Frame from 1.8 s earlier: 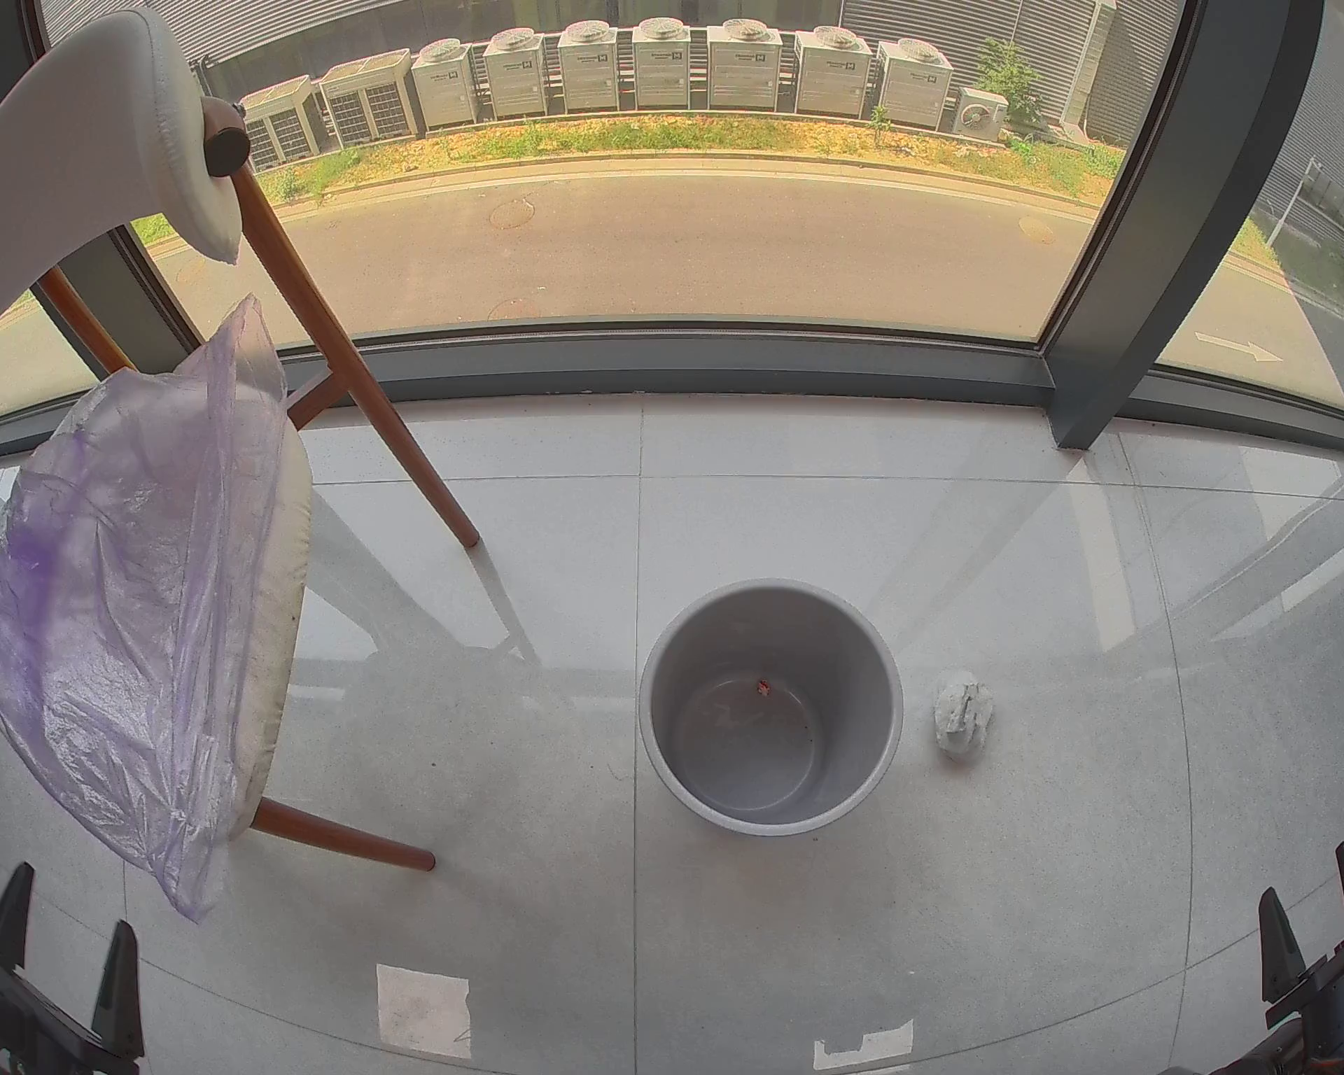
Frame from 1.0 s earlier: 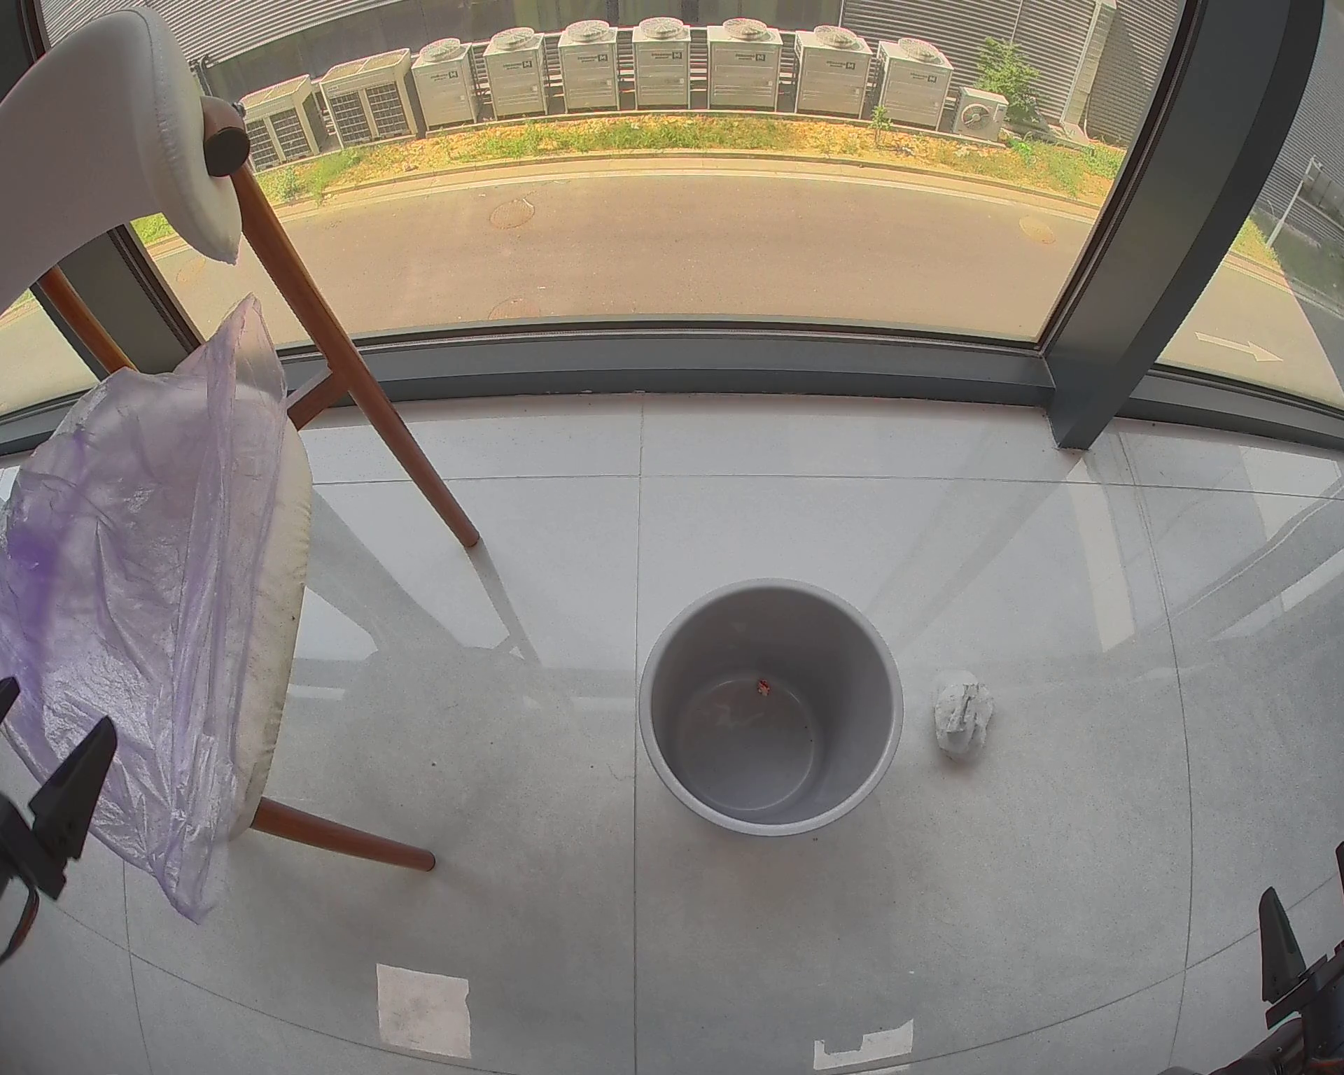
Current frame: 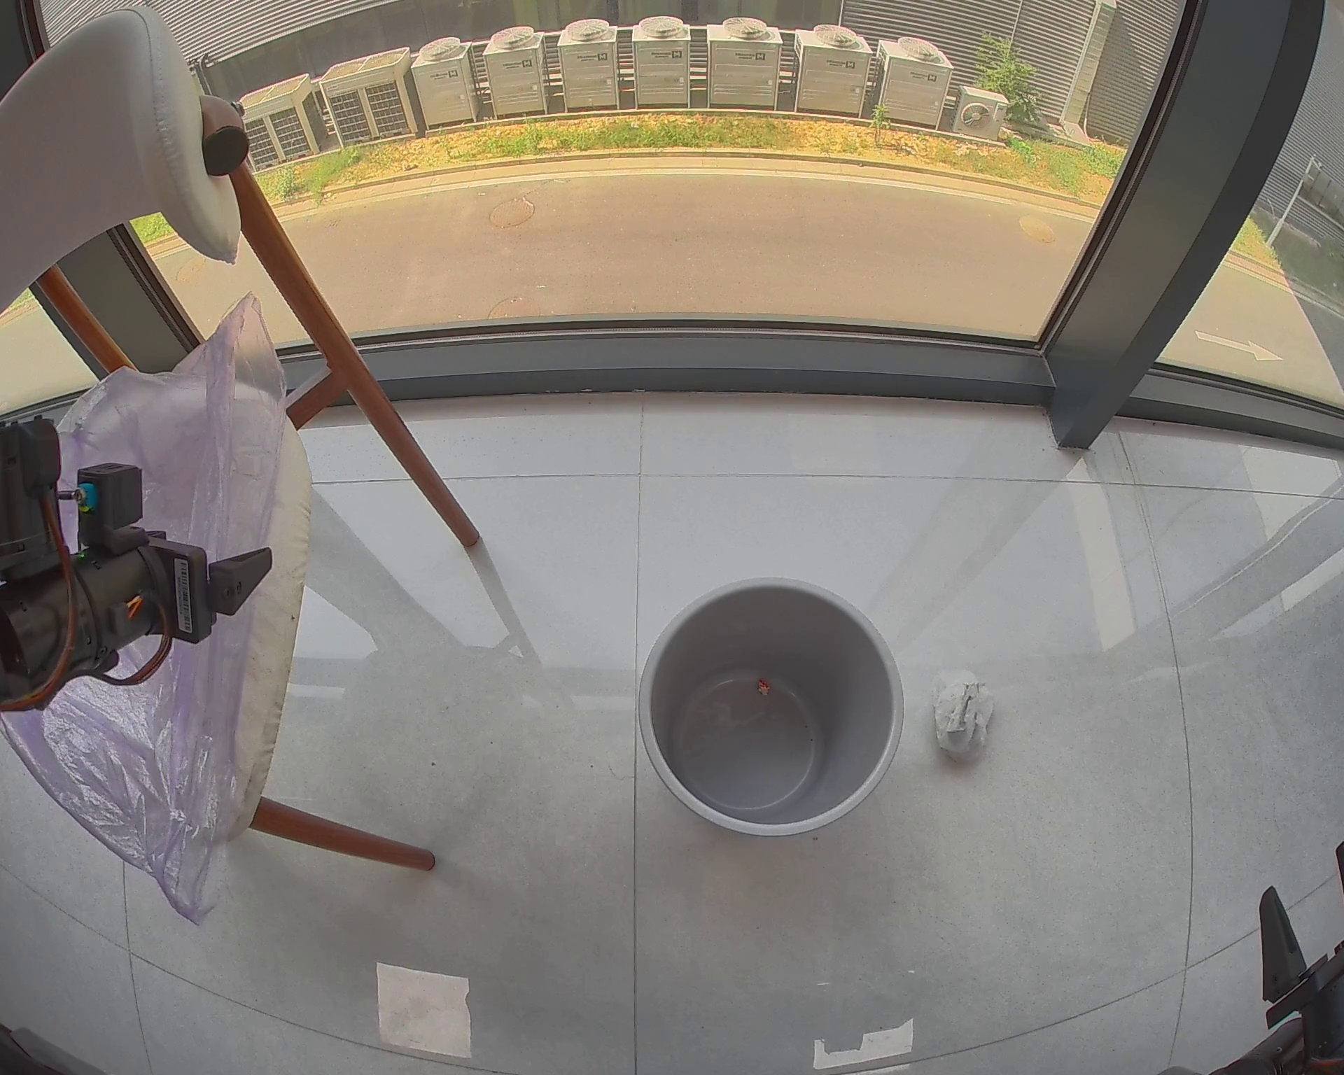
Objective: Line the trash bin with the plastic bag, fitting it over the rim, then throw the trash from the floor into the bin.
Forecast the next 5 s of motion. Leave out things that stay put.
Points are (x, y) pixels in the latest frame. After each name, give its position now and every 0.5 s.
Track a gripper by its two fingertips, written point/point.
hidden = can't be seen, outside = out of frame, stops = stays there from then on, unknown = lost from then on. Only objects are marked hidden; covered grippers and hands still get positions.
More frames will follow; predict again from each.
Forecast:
purple plastic bag: (143, 605) (147, 611) (151, 617) (257, 621) (363, 625) (496, 640) (635, 657) (727, 672) (743, 684) (738, 705) (756, 721)
robot's left gripper: (165, 538)/(264, 557) (199, 534)/(276, 550) (221, 564)/(226, 566) (256, 585)/(260, 587) (433, 593)/(438, 598) (716, 632)/(722, 639) (780, 643)/(786, 649) (768, 682)/(773, 688) (790, 689)/(796, 694) (795, 655)/(802, 659) (803, 668)/(810, 672)
robot's right gripper: (1270, 894)/(1340, 853) (1271, 894)/(1340, 853) (1270, 894)/(1340, 853) (1270, 894)/(1340, 853) (1270, 894)/(1340, 853) (1270, 894)/(1340, 853) (1271, 893)/(1340, 853) (1271, 893)/(1340, 853) (1270, 894)/(1339, 854) (1267, 897)/(1339, 849) (1299, 779)/(1332, 750)

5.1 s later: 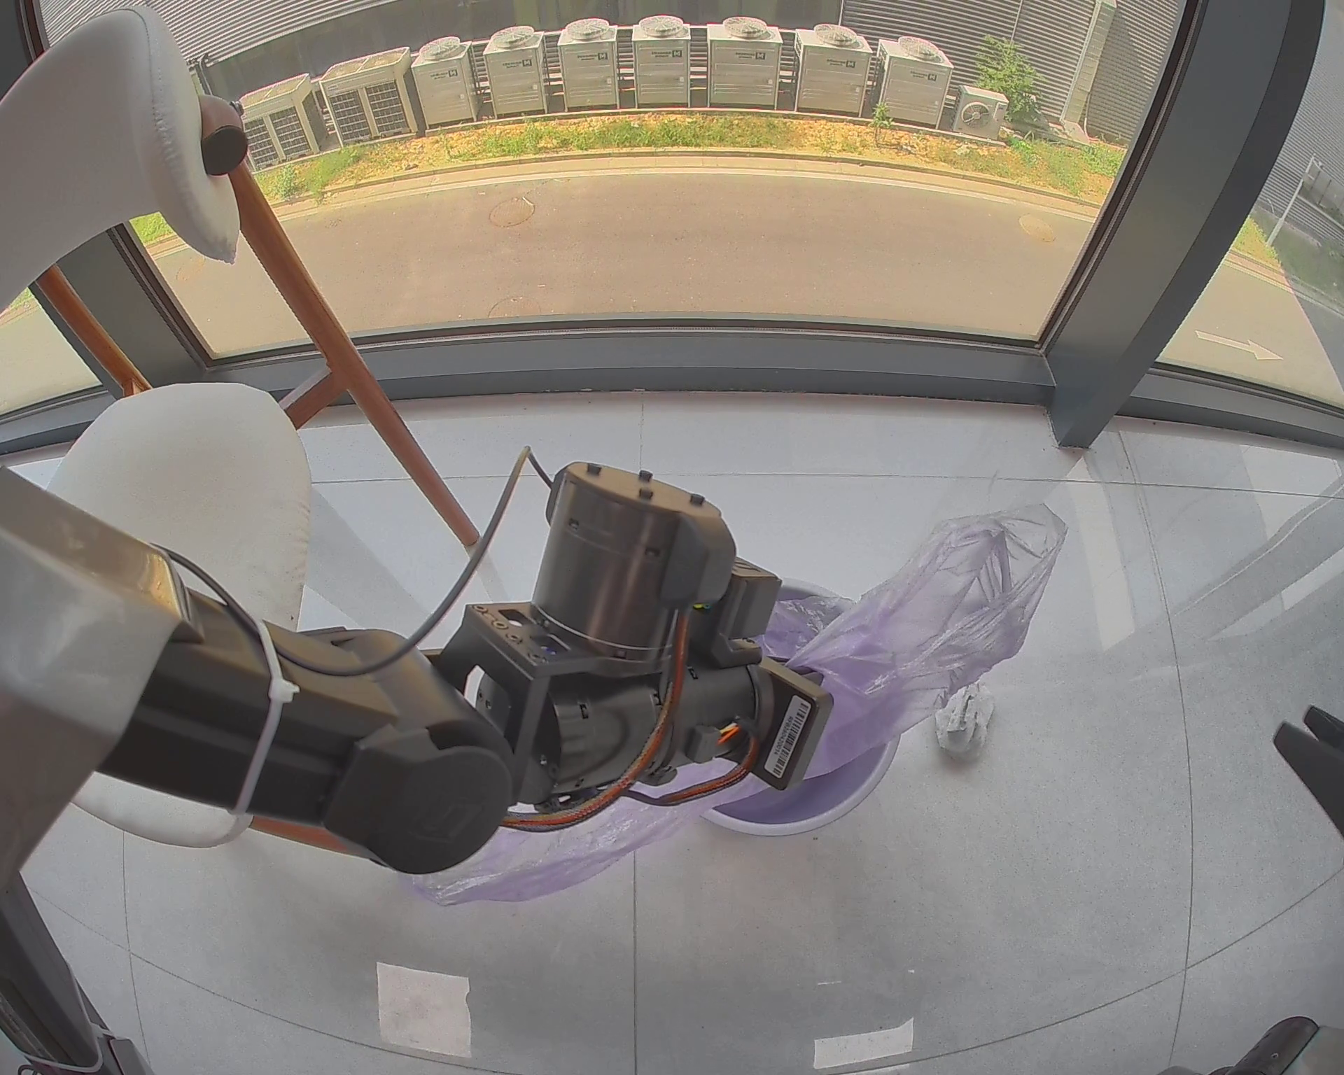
purple plastic bag: (758, 724) (762, 726) (762, 726) (759, 726) (764, 711) (772, 696) (771, 705) (771, 719) (774, 720) (773, 734) (752, 729)
robot's left gripper: (808, 671)/(815, 675) (821, 676)/(828, 679) (820, 675)/(828, 679) (820, 682)/(827, 686) (736, 635)/(870, 688) (569, 599)/(702, 631) (515, 665)/(645, 708) (572, 715)/(627, 736) (613, 703)/(620, 706) (621, 672)/(628, 674) (587, 573)/(594, 574)
robot's right gripper: (1284, 737)/(1310, 722) (1052, 622)/(1108, 680) (968, 591)/(1043, 652) (977, 630)/(982, 634) (991, 599)/(996, 601) (1000, 627)/(1005, 628) (1000, 626)/(1005, 626) (1001, 633)/(1006, 634) (996, 651)/(1000, 652) (992, 649)/(996, 649) (970, 610)/(974, 611)

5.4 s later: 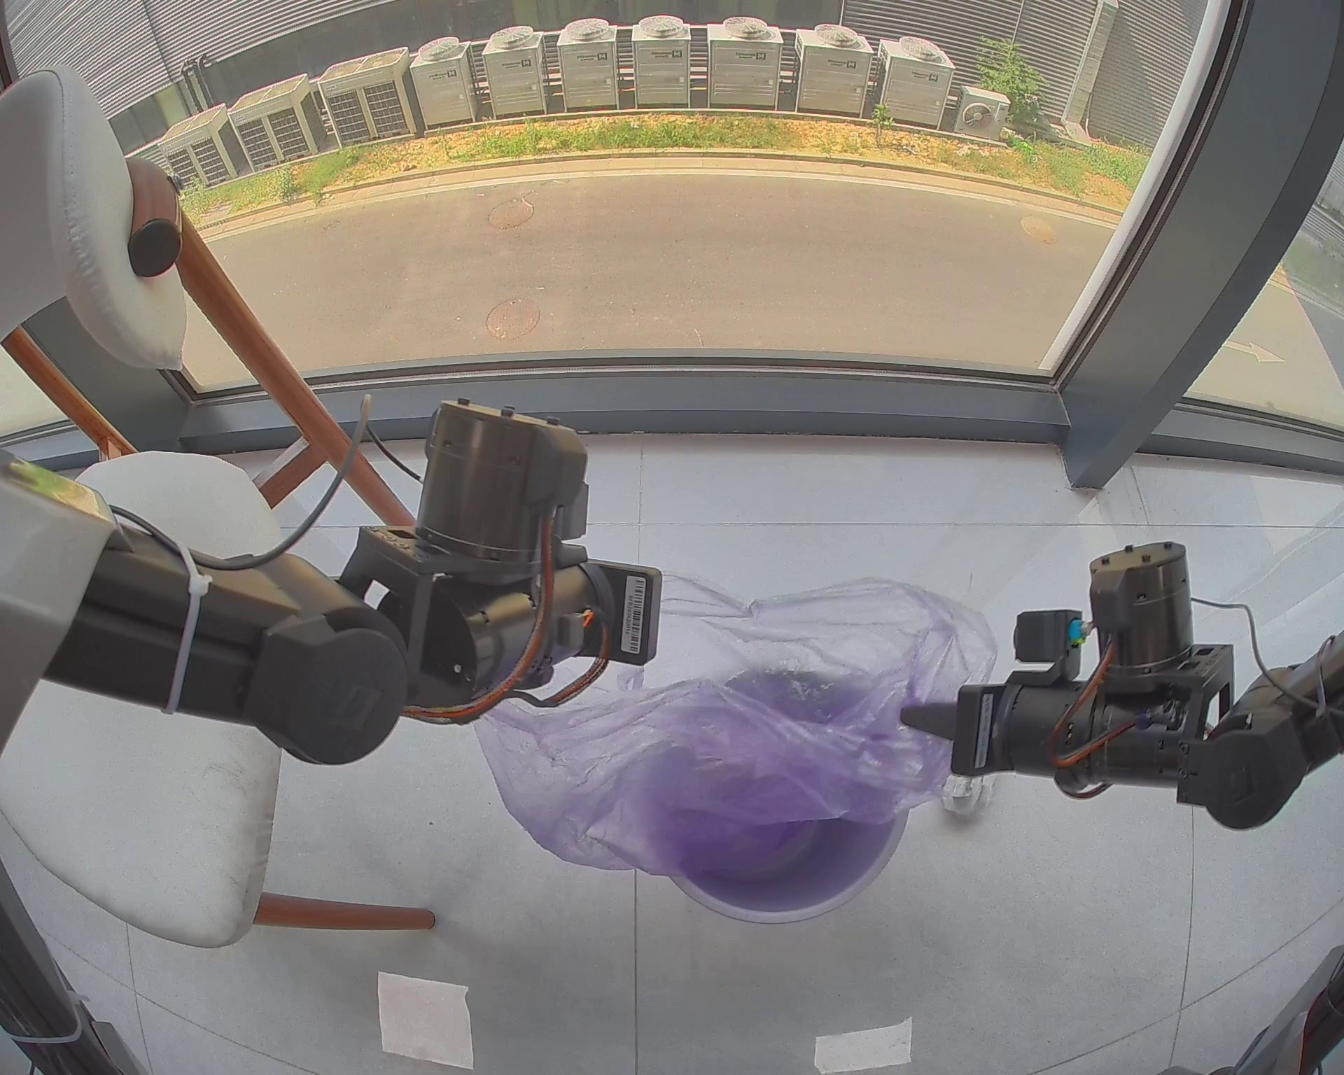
purple plastic bag: (735, 724) (693, 736) (705, 735) (752, 735) (804, 750) (806, 757) (821, 771) (823, 764) (805, 749) (800, 744) (811, 752)
robot's left gripper: (619, 582)/(626, 583) (629, 573)/(636, 574) (650, 573)/(657, 574) (717, 576)/(724, 576) (868, 617)/(875, 616) (786, 645)/(791, 644) (783, 715)/(788, 712) (798, 689)/(803, 686) (712, 617)/(718, 616) (720, 636)/(726, 636) (726, 641)/(733, 641)
robot's right gripper: (909, 720)/(914, 719) (767, 747)/(772, 747) (779, 739)/(784, 739) (860, 711)/(865, 712) (982, 685)/(986, 687) (994, 685)/(998, 687) (996, 676)/(1000, 678) (1000, 671)/(1004, 672) (982, 640)/(986, 641) (960, 666)/(1027, 695) (935, 710)/(1000, 766)

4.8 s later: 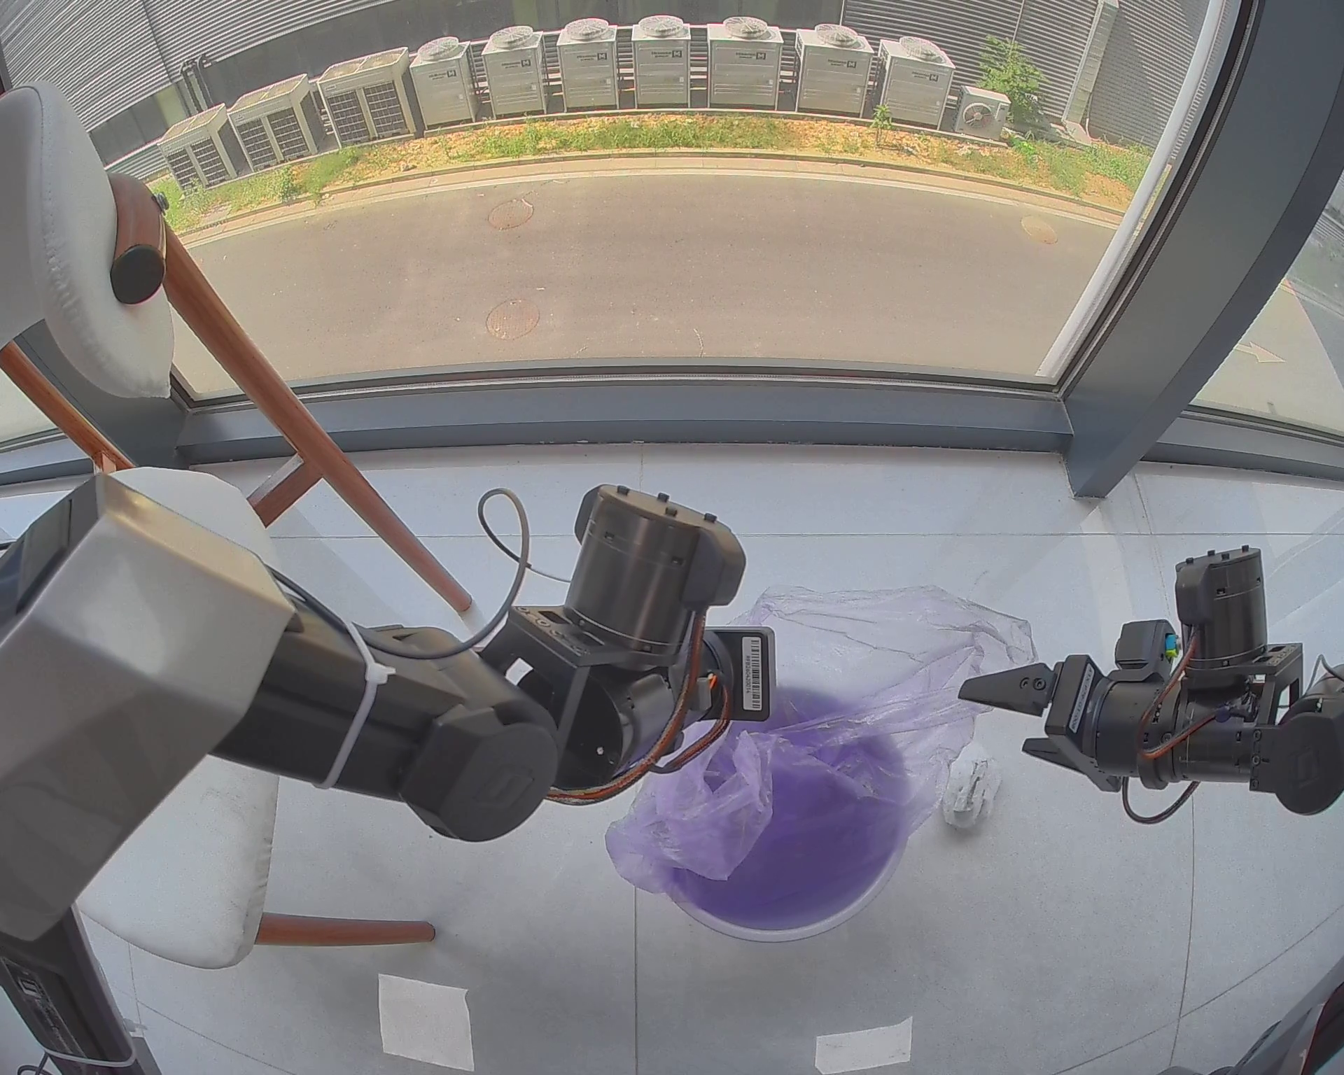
robot's left gripper: (725, 646)/(731, 646) (723, 630)/(730, 630) (699, 623)/(706, 622) (630, 611)/(637, 611) (582, 653)/(588, 653) (544, 612)/(654, 617) (542, 630)/(670, 641) (534, 825)/(618, 861) (652, 833)/(658, 836) (717, 807)/(722, 809) (737, 828)/(742, 830)
robot's right gripper: (967, 697)/(1030, 750) (894, 702)/(962, 757) (890, 691)/(897, 696) (929, 742)/(933, 744) (963, 840)/(967, 841) (967, 855)/(971, 855) (972, 855)/(976, 855) (966, 840)/(970, 839) (964, 833)/(968, 833) (975, 815)/(979, 815) (984, 814)/(988, 814)

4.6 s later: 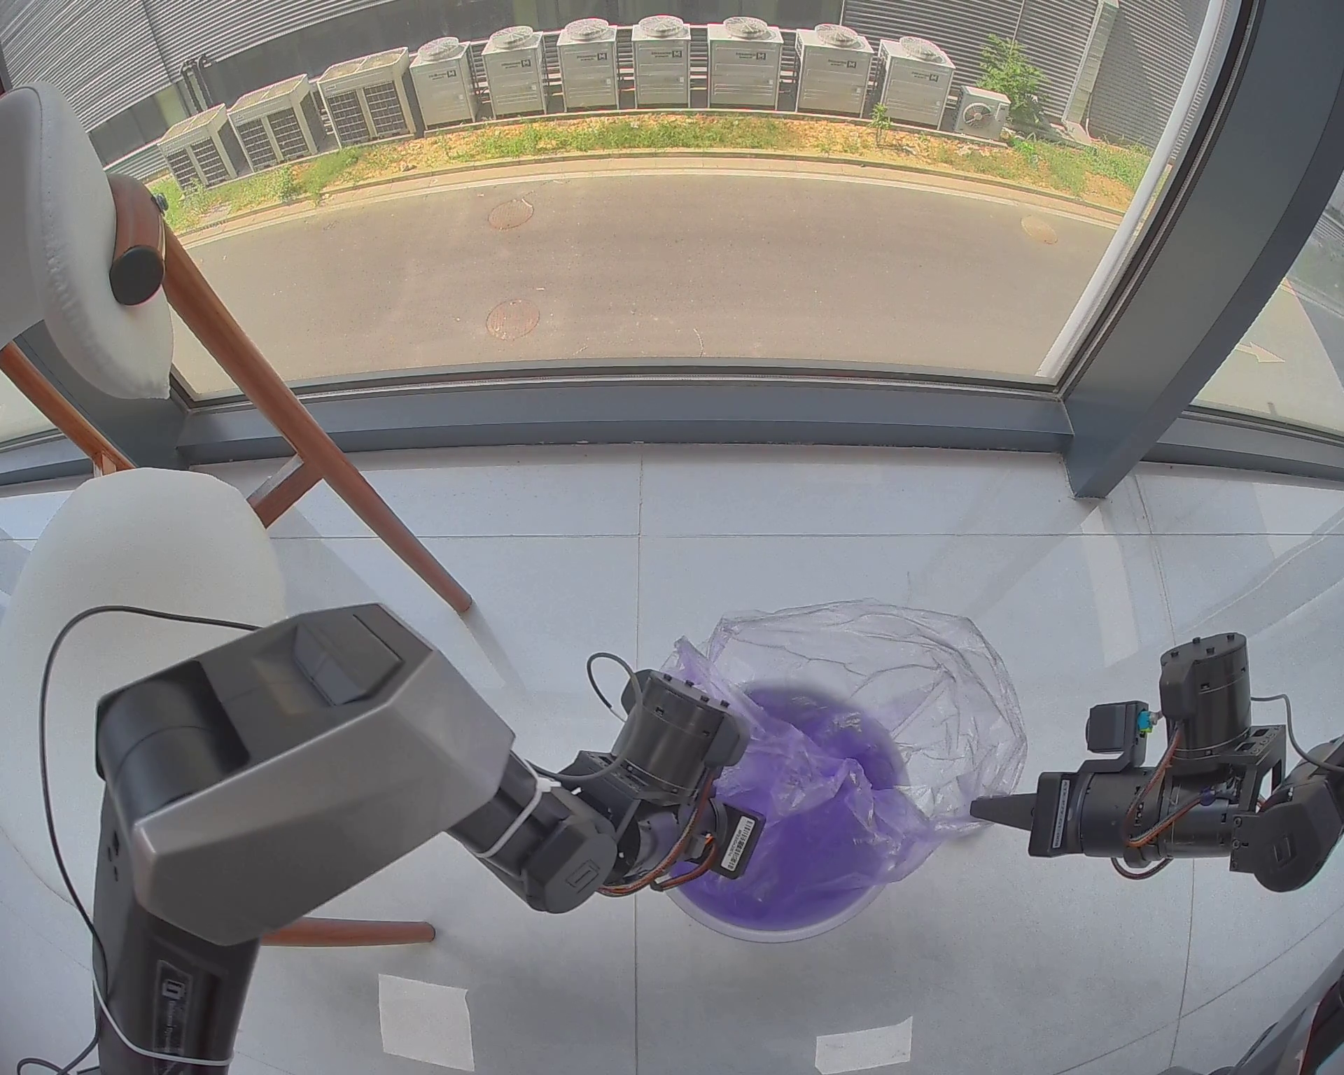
purple plastic bag: (836, 758) (833, 761) (830, 764) (828, 767) (831, 773) (832, 777) (837, 784) (832, 798) (820, 815) (807, 833) (803, 840)
robot's left gripper: (724, 808)/(729, 810) (733, 839)/(738, 841) (697, 844)/(703, 846) (699, 856)/(781, 869) (730, 810)/(860, 803) (717, 764)/(828, 734) (719, 812)/(725, 811) (612, 922)/(619, 923) (573, 953)/(579, 955) (546, 916)/(552, 918) (562, 882)/(567, 883)
robot's right gripper: (978, 811)/(982, 811) (984, 819)/(988, 819) (978, 819)/(982, 819) (973, 827)/(977, 826) (976, 840)/(980, 839) (975, 842)/(980, 842) (979, 847)/(984, 846) (967, 901)/(971, 900) (957, 906)/(962, 905) (961, 908)/(966, 907) (963, 883)/(967, 883)

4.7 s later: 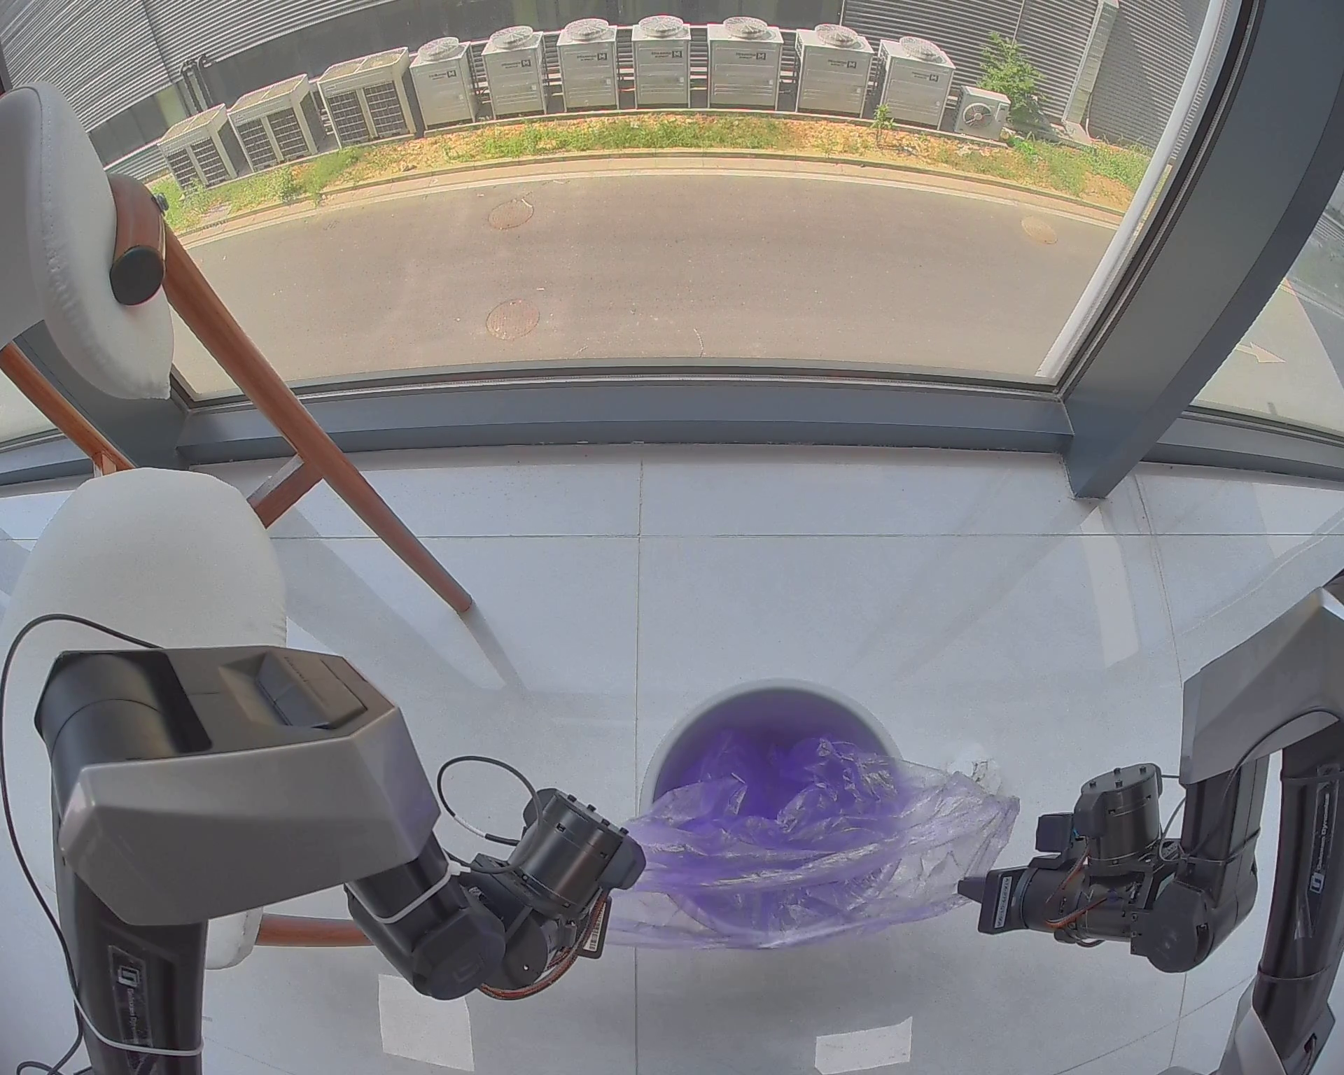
purple plastic bag: (802, 840) (803, 841) (804, 842) (803, 839) (802, 834) (801, 833) (800, 832) (799, 831) (796, 836) (794, 860) (799, 895)
robot's left gripper: (547, 894)/(553, 896) (569, 883)/(574, 884) (528, 872)/(625, 890) (530, 872)/(648, 906) (557, 850)/(675, 890) (576, 837)/(688, 890) (646, 815)/(738, 895) (667, 793)/(737, 850) (699, 803)/(705, 807) (704, 780)/(709, 783) (716, 751)/(722, 754)
robot's right gripper: (965, 890)/(969, 890) (958, 867)/(962, 867) (928, 868)/(996, 856) (951, 863)/(1023, 834) (937, 766)/(1009, 740) (927, 739)/(998, 711) (927, 737)/(998, 708) (927, 736)/(998, 706) (928, 737)/(999, 708) (930, 741)/(1001, 711) (930, 741)/(998, 719)

